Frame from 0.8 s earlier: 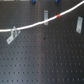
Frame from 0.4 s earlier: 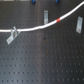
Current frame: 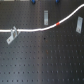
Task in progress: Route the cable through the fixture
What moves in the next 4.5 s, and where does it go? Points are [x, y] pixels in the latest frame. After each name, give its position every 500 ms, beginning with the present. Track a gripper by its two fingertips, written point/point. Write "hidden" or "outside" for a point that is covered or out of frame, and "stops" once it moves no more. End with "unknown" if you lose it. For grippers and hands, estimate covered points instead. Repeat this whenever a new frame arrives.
white cable with red band: [45, 29] [44, 28] [44, 26] [43, 25] [43, 26] [43, 25] [43, 25] [42, 26] stops
robot gripper: outside outside [73, 15]/[73, 12] [77, 17]/[78, 14] [77, 19]/[77, 16] [77, 20]/[77, 17] [76, 21]/[77, 18] [74, 23]/[74, 20] [72, 24]/[72, 21] [67, 24]/[67, 21]

